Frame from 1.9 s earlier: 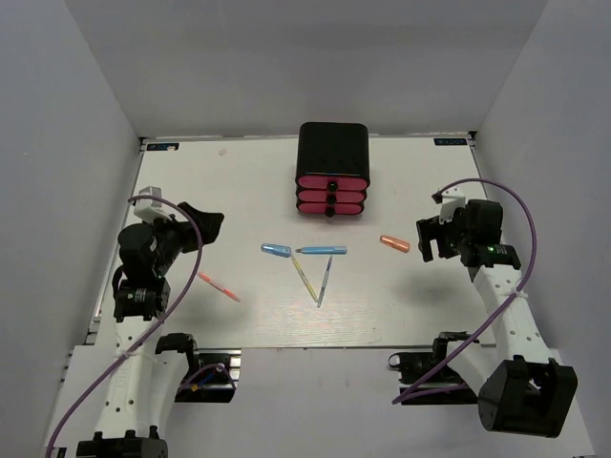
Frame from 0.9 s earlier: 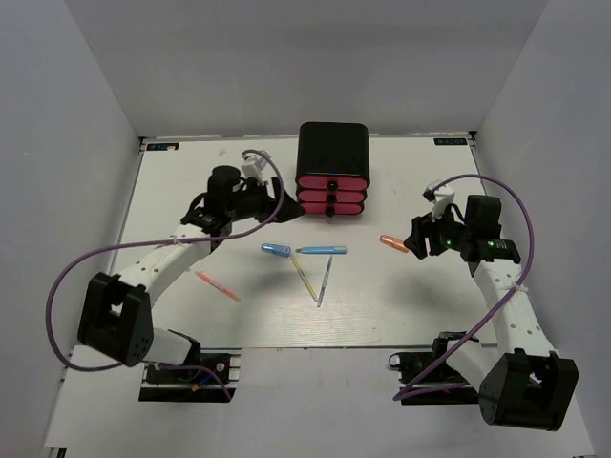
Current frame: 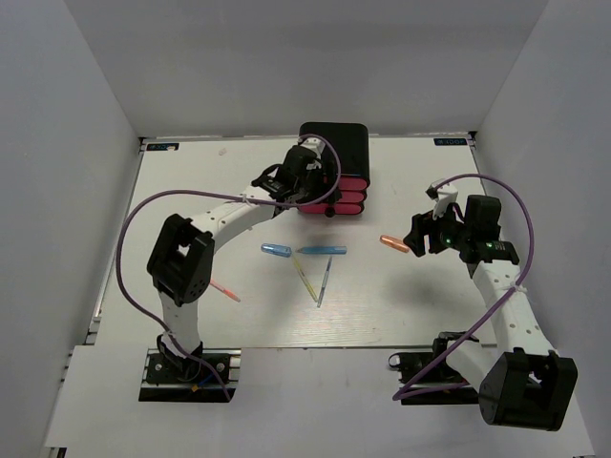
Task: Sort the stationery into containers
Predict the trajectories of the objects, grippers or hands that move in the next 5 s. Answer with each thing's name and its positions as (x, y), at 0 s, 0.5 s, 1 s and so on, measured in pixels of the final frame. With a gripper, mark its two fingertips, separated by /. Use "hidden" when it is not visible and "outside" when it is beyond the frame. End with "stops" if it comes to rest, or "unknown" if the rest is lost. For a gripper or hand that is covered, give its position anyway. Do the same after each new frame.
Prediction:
short orange correction tape: (395, 243) (395, 243) (395, 243) (395, 243) (395, 241) (393, 233) (388, 212) (358, 187) (335, 185) (333, 199) (333, 199)
pink drawer with black knob: (332, 168) (332, 168) (332, 184) (331, 190) stops
robot's left gripper: (318, 195)/(340, 195) (328, 190)/(340, 190) (327, 206)/(338, 206) (317, 217)/(340, 216) (299, 225)/(324, 226) (259, 261)/(284, 256) (234, 285)/(260, 271) (228, 294)/(253, 278) (224, 299)/(250, 282) (220, 295)/(243, 278) (224, 285)/(229, 281)
robot's right gripper: (404, 239)/(425, 230) (404, 239)/(425, 229) (403, 249)/(423, 238) (399, 262)/(415, 246) (399, 251)/(411, 235) (399, 245)/(402, 239) (396, 223)/(399, 214) (361, 194)/(362, 184) (344, 188)/(346, 172) (361, 187)/(369, 173) (371, 213)/(378, 201)

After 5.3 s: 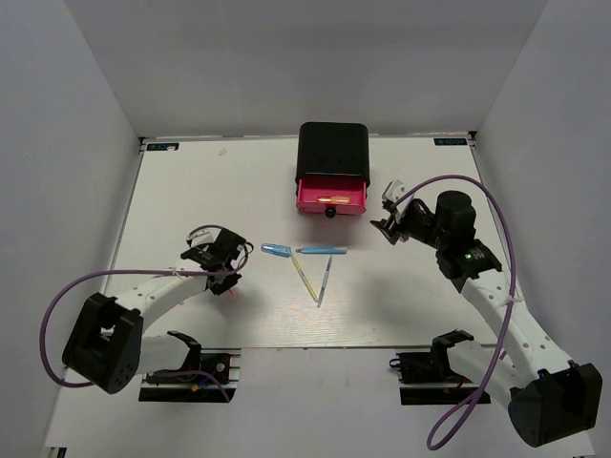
thin orange pen: (218, 275) (278, 202) (277, 196) (259, 210) (239, 238) (225, 264) (223, 273) (223, 281) (225, 294) stops
thin yellow pen: (305, 279) (305, 279) (305, 279) (305, 279) (305, 279) (305, 279) (305, 279) (305, 279) (305, 279) (305, 287) (303, 296)
robot's left gripper: (226, 284)/(228, 284) (276, 202)/(278, 203) (307, 168)/(308, 169) (259, 216)/(261, 216) (243, 244)/(244, 244) (226, 270)/(227, 270) (224, 284)/(225, 283) (224, 285)/(226, 284) (226, 296)/(227, 295) stops
robot's right gripper: (370, 221)/(382, 201) (374, 227)/(374, 226) (373, 236)/(374, 234) (360, 257)/(370, 236) (346, 263)/(353, 246) (305, 268)/(305, 244) (267, 263)/(267, 240) (268, 261)/(269, 242) (273, 262)/(274, 249) stops

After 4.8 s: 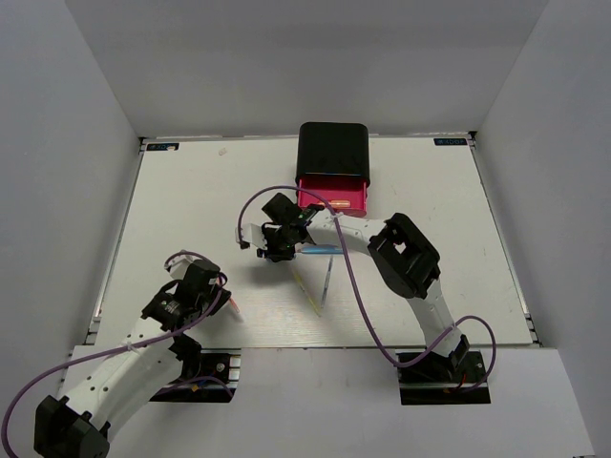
short blue correction tape: (279, 258) (282, 238) (300, 210) (313, 197) (322, 188) (322, 189) (322, 189) (322, 178) hidden hidden hidden
pink drawer with black knob: (331, 194) (331, 194) (331, 196) (331, 196) (331, 197) (331, 197) (331, 197) (332, 184) (332, 171) stops
robot's left gripper: (226, 295)/(227, 294) (228, 299)/(230, 297) (229, 299)/(237, 293) (224, 303)/(238, 292) (220, 293)/(235, 281) (230, 279)/(238, 274) (235, 268)/(251, 256) (245, 257)/(266, 243) (259, 248)/(279, 234) (274, 234)/(292, 221) (294, 223)/(310, 213)
robot's right gripper: (274, 260)/(274, 253) (267, 241)/(266, 234) (303, 202)/(305, 194) (320, 201)/(324, 184) (334, 195)/(335, 192) (346, 247)/(346, 247) (347, 225)/(347, 225) (342, 205)/(342, 205) (340, 194)/(340, 194) (342, 189)/(342, 189) (343, 188)/(343, 188)

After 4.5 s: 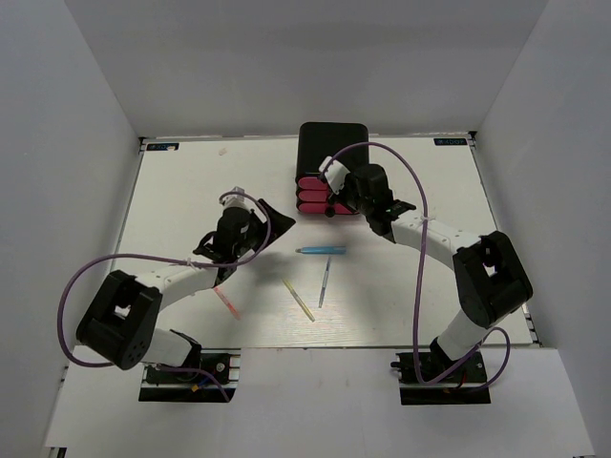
pink drawer with black knob: (331, 182) (331, 182) (331, 182) (331, 182) (331, 182) (329, 192) (328, 198) stops
robot's left gripper: (275, 233)/(293, 221) (295, 223)/(311, 213) (321, 213)/(332, 208) (324, 211)/(337, 204) (330, 204)/(338, 199) (326, 219)/(334, 214) (313, 232)/(331, 222) (266, 268)/(286, 256) (245, 290)/(267, 273) (236, 288)/(256, 268) (220, 294)/(243, 273)
robot's right gripper: (342, 189)/(342, 189) (343, 189)/(343, 189) (353, 209)/(361, 201) (365, 221)/(373, 214) (370, 224)/(378, 217) (357, 251)/(369, 231) (350, 272)/(353, 249) (341, 257)/(342, 236) (339, 252)/(339, 235) (336, 250)/(335, 243) (338, 248)/(337, 242)

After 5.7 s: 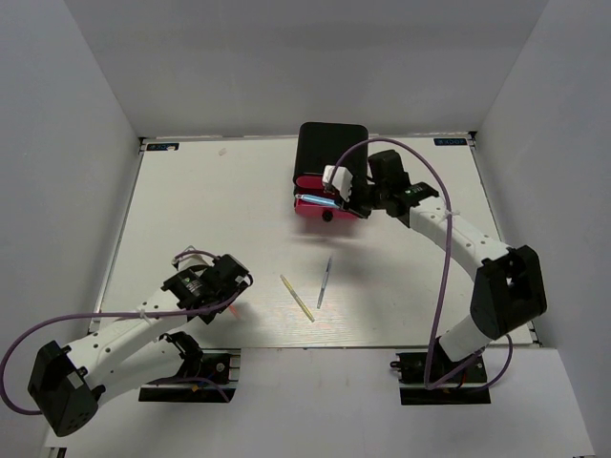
pink drawer with black knob: (328, 198) (328, 198) (328, 198) (328, 198) (329, 196) (329, 195) (329, 191) (330, 188) (330, 185) stops
robot's left gripper: (215, 307)/(238, 286) (214, 308)/(237, 287) (265, 267)/(265, 266) (313, 233)/(330, 230) (327, 219)/(341, 216) (322, 216)/(334, 213) (321, 205)/(333, 201) (324, 201)/(334, 197) (320, 200)/(333, 193) stops
robot's right gripper: (339, 208)/(341, 202) (342, 203)/(344, 194) (351, 200)/(351, 200) (362, 228)/(368, 220) (367, 234)/(374, 227) (370, 232)/(376, 225) (371, 232)/(378, 226) stops

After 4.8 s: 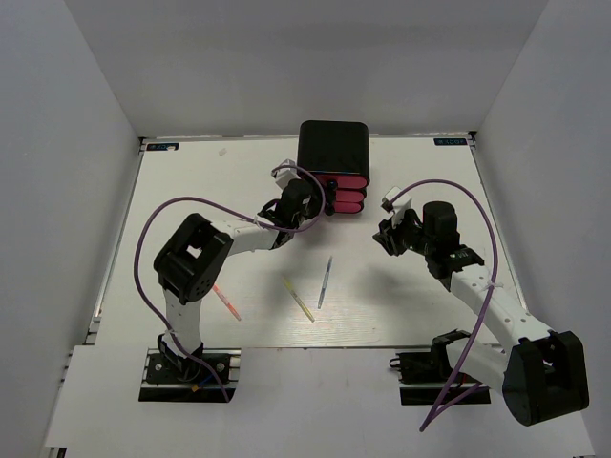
robot's left gripper: (319, 200)/(333, 191) (319, 201)/(333, 191) (316, 208)/(331, 199) (313, 211)/(322, 207) (317, 214)/(322, 212) (321, 214)/(334, 207) (321, 210)/(337, 202) (320, 209)/(339, 199) (320, 209)/(341, 198) (313, 215)/(332, 205) (311, 213)/(331, 202)

